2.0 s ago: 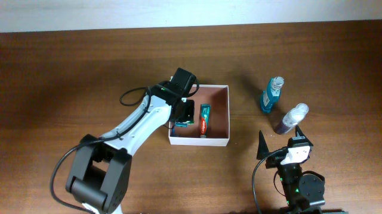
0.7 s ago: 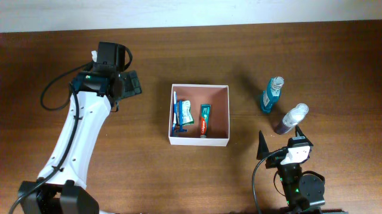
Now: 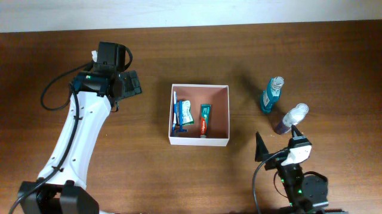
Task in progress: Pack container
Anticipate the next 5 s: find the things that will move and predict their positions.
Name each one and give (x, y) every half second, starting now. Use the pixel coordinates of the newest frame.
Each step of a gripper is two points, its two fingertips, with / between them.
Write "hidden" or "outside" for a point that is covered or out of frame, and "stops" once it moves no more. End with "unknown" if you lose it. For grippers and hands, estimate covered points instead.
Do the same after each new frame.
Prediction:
teal mouthwash bottle: (272, 95) (272, 95) (272, 95) (272, 95) (272, 95) (272, 95) (273, 95) (268, 95) (259, 95) (245, 96) (231, 97)
robot's right gripper: (259, 133)/(289, 127) (298, 116)/(339, 120) (275, 90)/(311, 91) (262, 83)/(287, 81) (275, 81)/(292, 83) (270, 84)/(285, 85) (272, 84)/(282, 84) (274, 85)/(280, 85) (259, 80)/(265, 79) (239, 78)/(245, 78) (223, 83)/(229, 83)

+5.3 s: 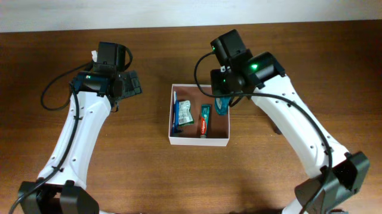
robot's right gripper: (220, 84)/(226, 83) (216, 87)/(221, 86) (215, 87)/(221, 86) (215, 87)/(223, 86) (221, 82)/(238, 79) (291, 89)/(326, 93) (297, 100)/(341, 105) stops

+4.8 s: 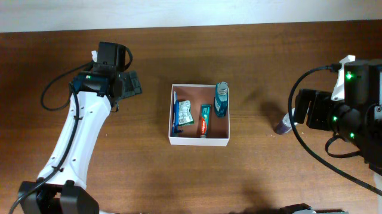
clear bottle with purple liquid: (292, 119) (292, 119) (292, 119) (292, 119) (292, 119) (292, 119) (292, 119) (292, 119) (293, 120) (291, 119) (271, 116)
robot's right gripper: (297, 100)/(341, 105) (297, 100)/(341, 105) (297, 100)/(340, 105) (287, 87)/(317, 96) (296, 86)/(312, 95) (299, 94)/(313, 105) (288, 105)/(304, 117) (291, 107)/(305, 119) (295, 110)/(302, 116) (299, 109)/(304, 112) (280, 109)/(286, 110)

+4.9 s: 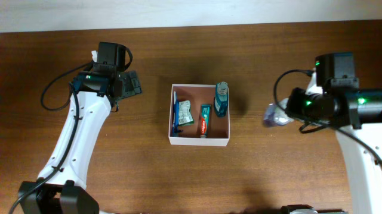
clear bottle with purple liquid: (280, 113) (236, 128) (219, 126) (211, 117) (213, 119) (216, 121) (219, 121) stops
robot's right gripper: (288, 108)/(293, 110) (245, 117)/(251, 116) (225, 112)/(231, 110) (215, 104)/(220, 101) (210, 107)/(214, 103) (213, 105)/(217, 102) (215, 112)/(219, 109) (213, 114)/(229, 104) (229, 106)/(265, 92) (244, 111)/(283, 96) (234, 113)/(270, 98)

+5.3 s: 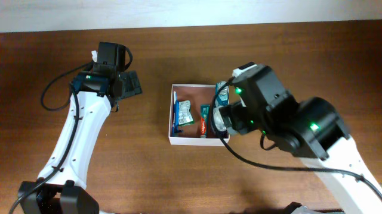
robot's right gripper: (227, 112)/(262, 96) (202, 85)/(237, 70) (275, 122)/(318, 100) (280, 123)/(319, 112) (275, 125)/(311, 119) (278, 123)/(311, 120) (276, 122)/(307, 120) (279, 122)/(309, 121) (274, 125)/(303, 125) (269, 130)/(300, 128) (272, 129)/(303, 128)

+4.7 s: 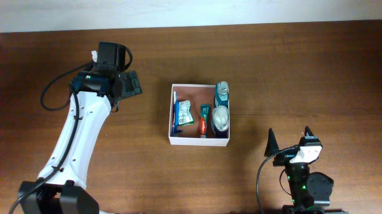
robot's left gripper: (101, 93)/(131, 84) (101, 93)/(131, 84) (101, 93)/(131, 84) (89, 92)/(122, 82) (79, 140)/(112, 128) (85, 136)/(115, 127) (95, 132)/(126, 130) (97, 136)/(129, 135) stops

